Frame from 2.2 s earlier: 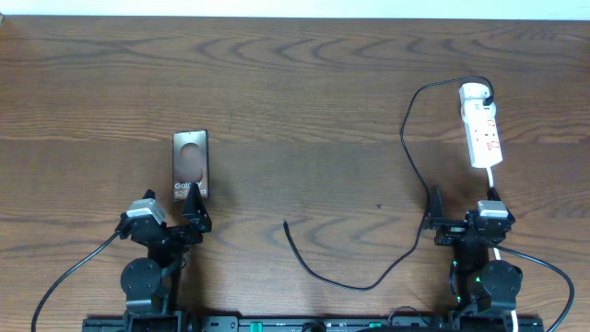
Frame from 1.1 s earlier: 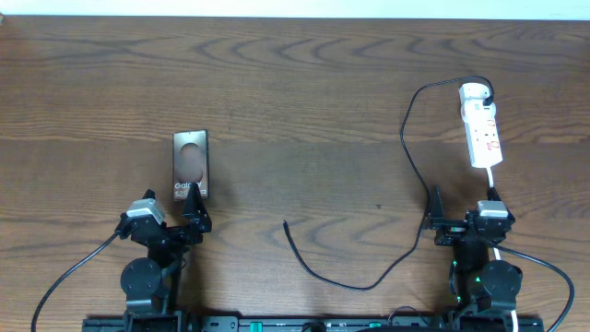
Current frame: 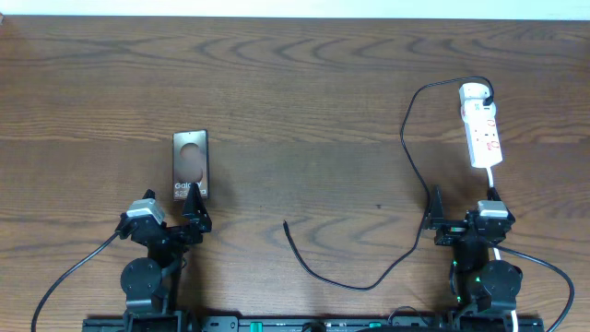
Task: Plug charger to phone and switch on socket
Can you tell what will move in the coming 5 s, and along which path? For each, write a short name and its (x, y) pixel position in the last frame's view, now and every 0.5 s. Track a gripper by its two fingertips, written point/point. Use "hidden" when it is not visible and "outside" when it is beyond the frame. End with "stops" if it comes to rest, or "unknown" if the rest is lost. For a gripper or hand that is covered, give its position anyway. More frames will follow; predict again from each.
robot's left gripper: (156, 191)/(196, 185) (156, 191)/(196, 185) (156, 190)/(196, 185) (162, 192)/(202, 188) (154, 137)/(198, 136) (158, 111)/(195, 110) (155, 115)/(203, 114) (166, 136)/(209, 135) (168, 148)/(209, 147) (171, 159)/(212, 158) (174, 157)/(214, 155)

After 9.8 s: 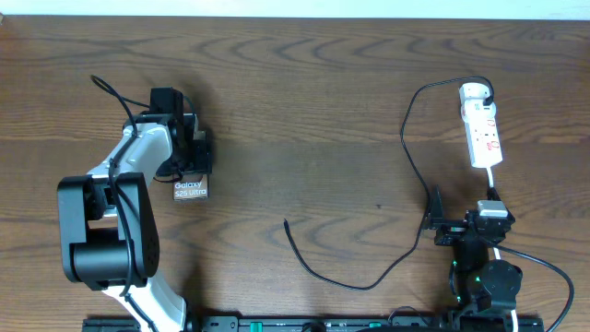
Galaxy smartphone: (191, 165) (191, 165) (191, 166) (186, 145) (207, 151) (235, 150) (242, 149) (239, 150) (234, 151) stops
robot's left gripper: (179, 168)/(207, 166) (179, 167)/(207, 166) (179, 168)/(207, 167) (174, 146)/(204, 145) (200, 159)/(225, 147) (237, 161)/(248, 133) (247, 160)/(252, 128) (240, 161)/(247, 130) (231, 162)/(240, 132) stops
robot's right gripper: (436, 188)/(487, 189) (436, 188)/(487, 189) (436, 188)/(487, 189) (436, 188)/(487, 189) (436, 188)/(487, 189) (436, 188)/(487, 189) (436, 188)/(487, 189) (436, 188)/(487, 189) (436, 188)/(488, 189) (436, 180)/(491, 177) (403, 138)/(445, 120)

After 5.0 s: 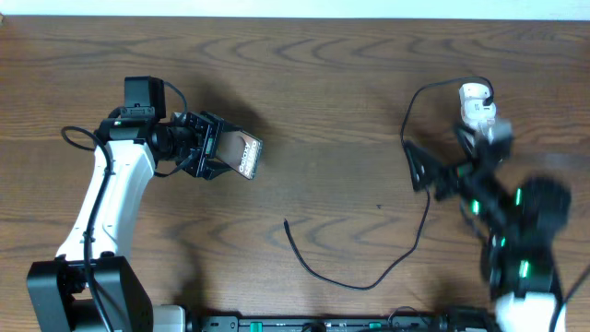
Galaxy smartphone: (232, 149) (222, 149) (211, 152) (217, 156) (230, 159) (232, 159) (234, 159) (236, 160) (239, 163) (262, 142) (324, 74)
robot's left gripper: (231, 159)/(239, 129) (219, 161)/(228, 131) (204, 165)/(211, 135) (217, 168)/(224, 137) (229, 170)/(237, 139) (233, 171)/(240, 140) (235, 171)/(241, 140) (238, 171)/(245, 141) (243, 155)/(246, 143) (235, 149)/(246, 110) (242, 91)/(257, 61)
robot's right gripper: (403, 138)/(445, 120) (344, 115)/(352, 109) (269, 139)/(286, 144) (238, 160)/(259, 157) (239, 161)/(256, 157) (238, 162)/(250, 159) (240, 162)/(250, 161) (245, 159)/(249, 159) (248, 164)/(248, 164) (269, 142)/(269, 142) (342, 72)/(342, 72)

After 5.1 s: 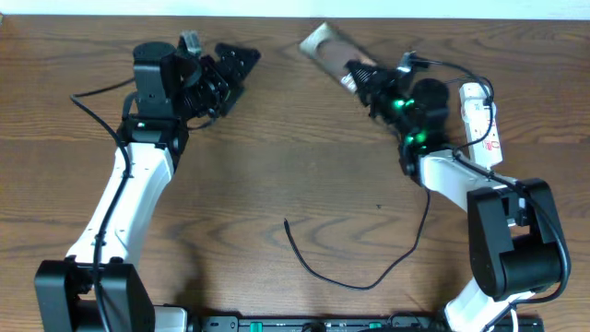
Galaxy smartphone: (338, 58) (302, 63) (273, 97) (268, 98) (261, 95) (241, 93) (197, 94) (179, 105) (147, 108) stops
robot's left gripper: (244, 76)/(258, 50) (250, 82)/(256, 63) (246, 79)/(251, 59) (243, 73)/(243, 71) (244, 73)/(244, 72) (217, 69)/(218, 68) (165, 70)/(164, 69) (166, 77)/(165, 76) (120, 84)/(119, 83) stops
robot's right gripper: (351, 62)/(351, 62) (314, 74)/(314, 74) (280, 99)/(280, 100) (276, 102)/(276, 102) (275, 99)/(277, 107) (304, 76)/(311, 80) (298, 101)/(333, 107) (285, 200)/(326, 186) (273, 244)/(309, 227) (281, 242)/(306, 231) (287, 233)/(298, 228)

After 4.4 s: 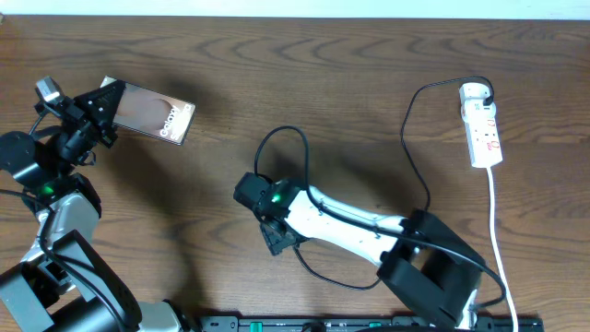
Galaxy smartphone: (146, 111) (146, 111) (146, 111) (146, 111) (146, 111) (147, 112) (147, 112) (147, 112) (148, 112) (156, 116) (173, 123)
black charger cable: (422, 221) (422, 221) (422, 221) (422, 221) (422, 221) (422, 221) (424, 221) (425, 219) (422, 212) (417, 207) (409, 207)
robot's left gripper: (122, 85)/(122, 84) (122, 85)/(122, 84) (122, 85)/(122, 84) (122, 85)/(122, 84) (122, 85)/(122, 84) (122, 85)/(122, 84) (122, 85)/(122, 84) (123, 85)/(123, 85) (124, 86)/(123, 85) (126, 87)/(126, 87) (159, 92)/(158, 91)
robot's right gripper: (280, 242)/(307, 230) (287, 234)/(299, 229) (286, 232)/(298, 227) (285, 231)/(295, 227) (287, 234)/(294, 231) (287, 233)/(291, 231) (289, 232)/(289, 232) (288, 230)/(288, 230) (272, 199)/(272, 199) (283, 159)/(283, 159) (254, 189)/(254, 189)

